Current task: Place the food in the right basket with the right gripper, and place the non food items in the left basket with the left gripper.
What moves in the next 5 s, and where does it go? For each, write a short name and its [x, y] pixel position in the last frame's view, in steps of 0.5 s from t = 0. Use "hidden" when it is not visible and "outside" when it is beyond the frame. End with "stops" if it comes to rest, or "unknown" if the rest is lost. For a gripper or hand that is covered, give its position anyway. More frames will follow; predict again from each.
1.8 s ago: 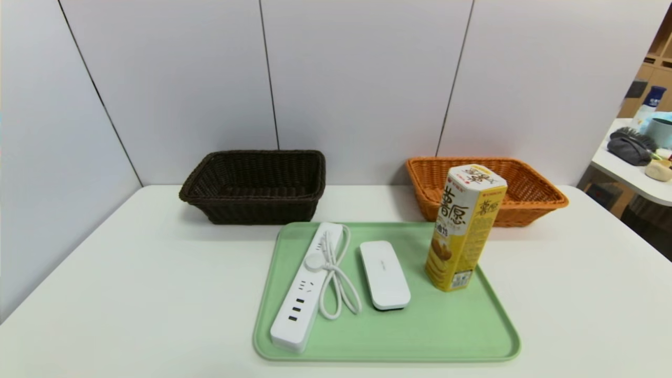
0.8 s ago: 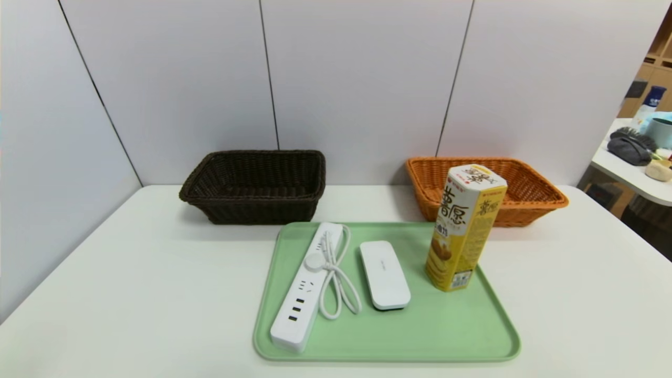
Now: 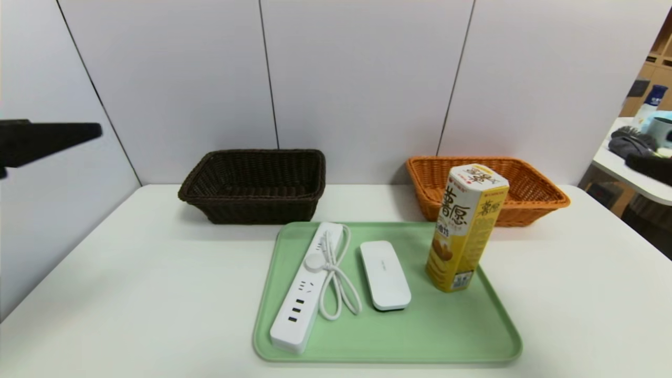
robot's left gripper: [48, 131] [125, 177] [165, 195] [189, 186] [204, 182] [208, 185] [212, 188] [214, 190] stops
robot's right gripper: [666, 164] [574, 221] [541, 239] [501, 241] [470, 225] [464, 232] [459, 232] [456, 234] [458, 233] [460, 230] [464, 226]

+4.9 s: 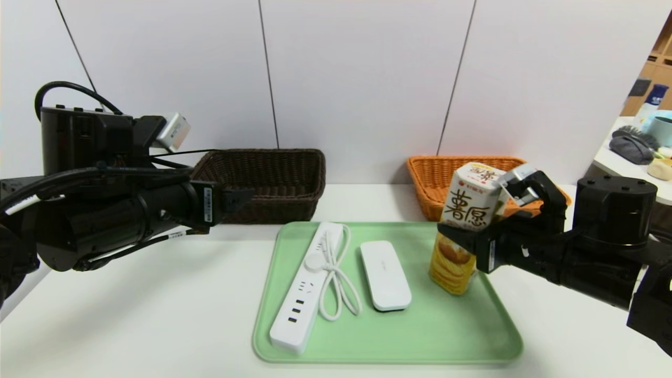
yellow chip box: [468, 228] [482, 172] [507, 85] [506, 104] [497, 132] [497, 141] [494, 150] [488, 156] stops
robot's right gripper: [463, 230] [473, 177] [498, 93] [499, 110] [491, 135] [491, 144] [489, 151] [490, 150] [491, 149] [513, 105] [546, 71]

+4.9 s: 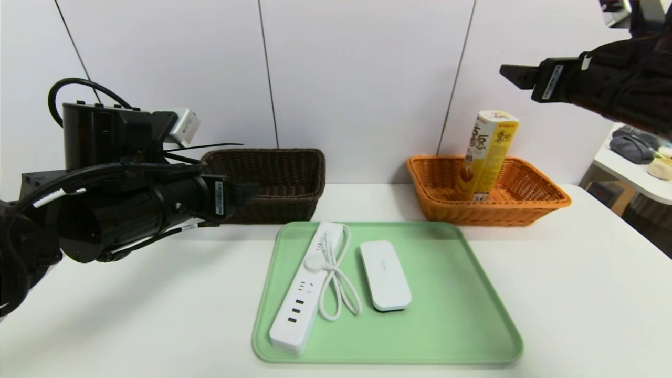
robot's left gripper: [223, 185] [219, 185] [199, 185] [192, 185] [191, 188] [192, 190] [193, 191] [195, 192] [200, 195] [204, 196] [206, 195]
robot's right gripper: [539, 76] [550, 91] [516, 141] [460, 179] [419, 231] [400, 254] [394, 266] [393, 271] stops

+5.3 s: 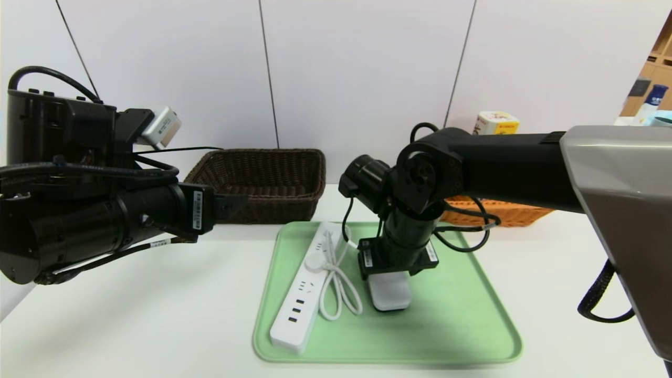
white power bank: [384, 275] [387, 275] [378, 240] [367, 202] [357, 165] [330, 138] [303, 111] [299, 127] [297, 142] [297, 152] [296, 158]
robot's left gripper: [207, 195] [205, 195] [204, 195] [202, 194] [200, 199] [201, 201] [201, 203] [197, 211] stops
robot's right gripper: [392, 276] [391, 276] [393, 272] [399, 247] [363, 171] [331, 108] [307, 122] [303, 135] [301, 150] [299, 161] [299, 163]

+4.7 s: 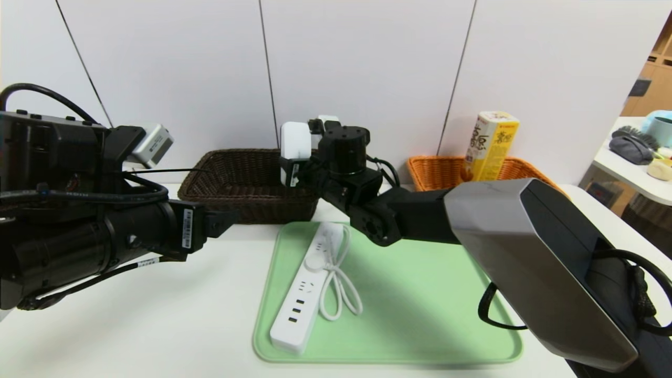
white power bank: [296, 155] [296, 161] [293, 190] [293, 190] [293, 190] [293, 190] [293, 190] [293, 190] hidden hidden hidden
robot's left gripper: [198, 210] [200, 209] [201, 208] [206, 190] [225, 183] [241, 189] [256, 199] [273, 195] [302, 201] [340, 208] [355, 232]
robot's right gripper: [299, 163] [299, 163] [299, 163] [311, 136] [359, 85] [480, 96] [582, 119] [605, 149] [614, 174] [616, 188] [611, 196]

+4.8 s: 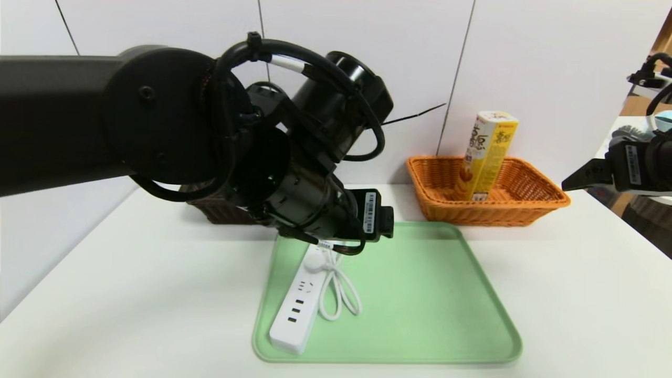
robot's left gripper: [349, 225] [359, 242] [355, 260] [357, 269] [359, 269] [360, 275] [355, 277] [357, 276] stops
robot's right gripper: [616, 192] [608, 203] [608, 206] [611, 203] [604, 200] [606, 199] [610, 200] stops

